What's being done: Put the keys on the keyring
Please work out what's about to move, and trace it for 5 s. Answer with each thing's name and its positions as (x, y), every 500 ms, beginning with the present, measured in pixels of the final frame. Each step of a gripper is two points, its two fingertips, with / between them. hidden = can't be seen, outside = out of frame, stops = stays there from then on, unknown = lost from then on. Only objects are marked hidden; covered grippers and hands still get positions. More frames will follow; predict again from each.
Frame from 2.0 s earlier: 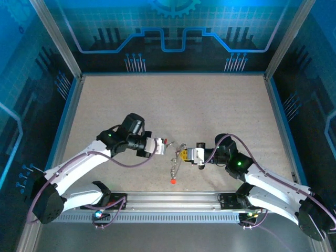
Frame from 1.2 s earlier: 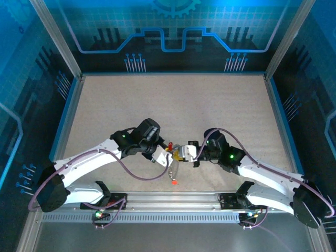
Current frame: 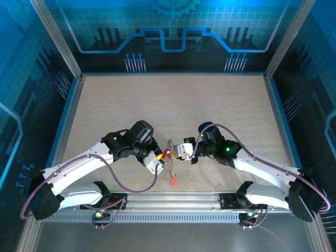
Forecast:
large metal keyring: (171, 159) (173, 156) (171, 162) (168, 168) (171, 170) (173, 168) stops
red-headed key: (166, 154) (159, 157) (163, 157) (166, 158) (170, 157) (171, 155) (172, 154) (172, 153) (173, 155) stops
red key tag: (174, 181) (179, 176) (170, 182) (162, 188) (170, 189) (176, 188) (170, 186) (167, 187) (176, 187) (179, 187) (177, 188)
robot's left gripper: (161, 156)/(161, 156) (156, 159)/(155, 159) (158, 164)/(158, 164) (163, 160)/(163, 160) (166, 156)/(166, 156) (171, 157)/(170, 157) (170, 156)/(170, 156) (170, 153)/(170, 154) (170, 157)/(170, 158) stops
robot's right gripper: (172, 153)/(172, 153) (175, 150)/(175, 150) (170, 157)/(170, 157) (170, 163)/(170, 163) (171, 164)/(171, 164) (174, 158)/(174, 158) (175, 159)/(175, 158) stops

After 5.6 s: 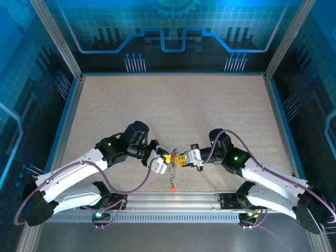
large metal keyring: (173, 167) (174, 167) (176, 166) (176, 164) (175, 162) (175, 160) stops
red-headed key: (173, 157) (174, 157) (174, 158) (175, 154) (176, 150) (175, 153) (174, 155) (174, 154) stops
red key tag: (173, 189) (175, 188) (179, 187) (178, 185) (173, 182) (170, 180) (174, 181) (178, 180) (179, 180) (175, 179) (173, 180)
robot's left gripper: (171, 159)/(171, 160) (171, 161)/(170, 161) (171, 160)/(171, 161) (172, 159)/(172, 159) (173, 155)/(172, 160) (165, 146)/(165, 156) (167, 146)/(167, 154) (175, 149)/(175, 156) (175, 151)/(175, 155) (175, 154)/(175, 154) (173, 151)/(172, 151)
robot's right gripper: (176, 161)/(176, 161) (176, 160)/(176, 160) (177, 159)/(177, 158) (177, 156)/(177, 156) (178, 154)/(178, 154) (178, 154)/(178, 154) (178, 153)/(178, 153) (178, 153)/(178, 153) (178, 153)/(178, 153) (178, 154)/(178, 153) (177, 153)/(177, 150)

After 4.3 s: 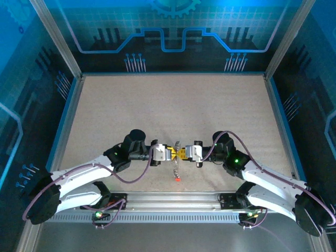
red key tag: (177, 180) (173, 179) (173, 180) (169, 177) (170, 181) (169, 183) (171, 182) (173, 181) (167, 182) (173, 178) (171, 177)
robot's left gripper: (175, 153)/(175, 155) (173, 151)/(173, 151) (172, 153)/(172, 153) (172, 150)/(172, 153) (169, 148)/(170, 155) (172, 150)/(172, 156) (172, 150)/(172, 157) (172, 153)/(172, 158) (172, 154)/(172, 154) (169, 150)/(169, 150) (168, 150)/(168, 151)
robot's right gripper: (178, 154)/(178, 154) (179, 153)/(179, 150) (175, 154)/(175, 150) (175, 152)/(175, 152) (176, 154)/(176, 154) (175, 156)/(175, 155) (175, 156)/(175, 155) (175, 154)/(175, 154) (174, 154)/(174, 154) (176, 153)/(176, 150) (173, 153)/(173, 148)

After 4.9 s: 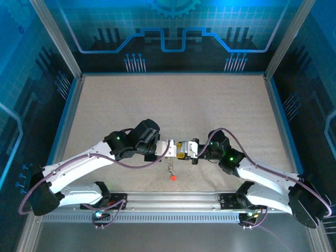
red key tag: (173, 178) (166, 175) (169, 175) (171, 175) (169, 176) (166, 177) (173, 178) (174, 176) (171, 177) (170, 177) (175, 173)
robot's left gripper: (167, 151)/(167, 151) (169, 149)/(169, 150) (167, 147)/(167, 153) (172, 148)/(172, 153) (170, 151)/(170, 151) (169, 149)/(169, 149) (168, 150)/(168, 150) (168, 148)/(168, 152) (171, 147)/(171, 150) (171, 145)/(172, 149) (172, 143)/(172, 144)
robot's right gripper: (174, 153)/(174, 148) (172, 149)/(172, 149) (175, 152)/(175, 151) (174, 150)/(174, 150) (173, 152)/(173, 149) (173, 152)/(174, 147) (171, 151)/(171, 151) (173, 150)/(173, 150) (172, 149)/(172, 149) (173, 149)/(173, 148) (173, 144)/(173, 144)

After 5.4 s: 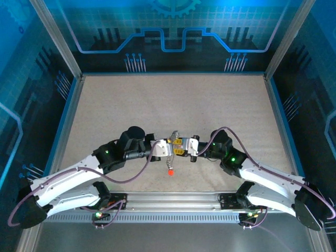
red key tag: (171, 172) (174, 173) (181, 171) (174, 169) (170, 170) (168, 172) (166, 173) (169, 175) (171, 176) (171, 172) (170, 175)
robot's right gripper: (173, 148)/(173, 143) (172, 146)/(172, 146) (176, 143)/(176, 143) (177, 142)/(177, 142) (176, 149)/(177, 144) (175, 150)/(176, 143) (172, 148)/(172, 148) (173, 146)/(173, 145) (175, 149)/(176, 144) (173, 152)/(175, 144) (172, 152)/(173, 146)

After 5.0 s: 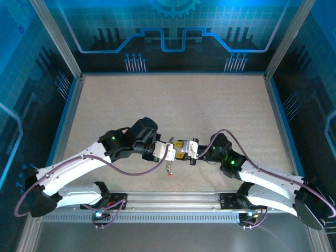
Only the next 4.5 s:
red key tag: (170, 175) (168, 177) (169, 177) (171, 176) (168, 174) (165, 172) (166, 174) (164, 173) stops
robot's left gripper: (168, 149)/(168, 149) (168, 149)/(168, 149) (168, 148)/(168, 148) (168, 145)/(168, 149) (162, 135)/(164, 143) (166, 138)/(168, 147) (168, 142)/(169, 147) (170, 144)/(170, 146) (168, 144)/(168, 144) (166, 145)/(166, 145)
robot's right gripper: (172, 152)/(173, 146) (170, 150)/(170, 148) (171, 148)/(171, 148) (174, 145)/(174, 145) (173, 144)/(173, 144) (173, 142)/(173, 142) (171, 144)/(171, 144) (171, 144)/(171, 144) (172, 147)/(172, 144) (170, 149)/(170, 146)

